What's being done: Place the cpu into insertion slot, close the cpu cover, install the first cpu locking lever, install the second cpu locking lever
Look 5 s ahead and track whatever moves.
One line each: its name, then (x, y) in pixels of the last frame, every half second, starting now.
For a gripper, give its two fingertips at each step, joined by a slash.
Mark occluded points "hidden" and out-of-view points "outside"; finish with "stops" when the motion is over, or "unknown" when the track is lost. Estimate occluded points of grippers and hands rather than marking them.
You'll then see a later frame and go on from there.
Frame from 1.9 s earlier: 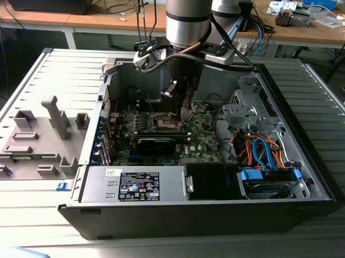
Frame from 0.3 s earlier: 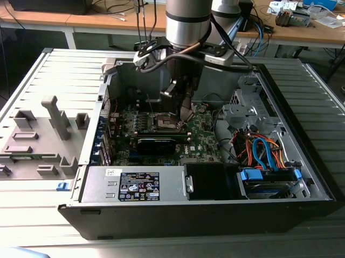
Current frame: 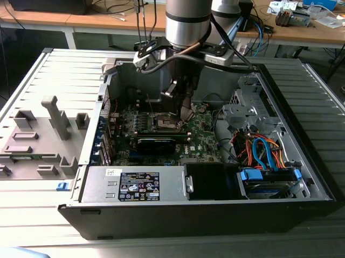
gripper: (176, 120)/(185, 109) (177, 120)/(185, 109) (178, 120)/(184, 109) (178, 119)/(184, 108) (179, 120)/(183, 108) (178, 120)/(179, 107) (176, 120)/(177, 107) stops

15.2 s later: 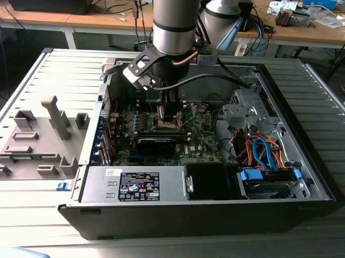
silver CPU chip: (167, 112) (166, 113) (165, 113) (164, 113) (163, 114) (163, 114) (162, 114) stops
gripper: (168, 121)/(166, 108) (167, 121)/(166, 108) (167, 121)/(165, 108) (164, 122)/(163, 109) (164, 122)/(162, 110) (164, 122)/(162, 110) (163, 122)/(161, 110) (161, 123)/(160, 111) stops

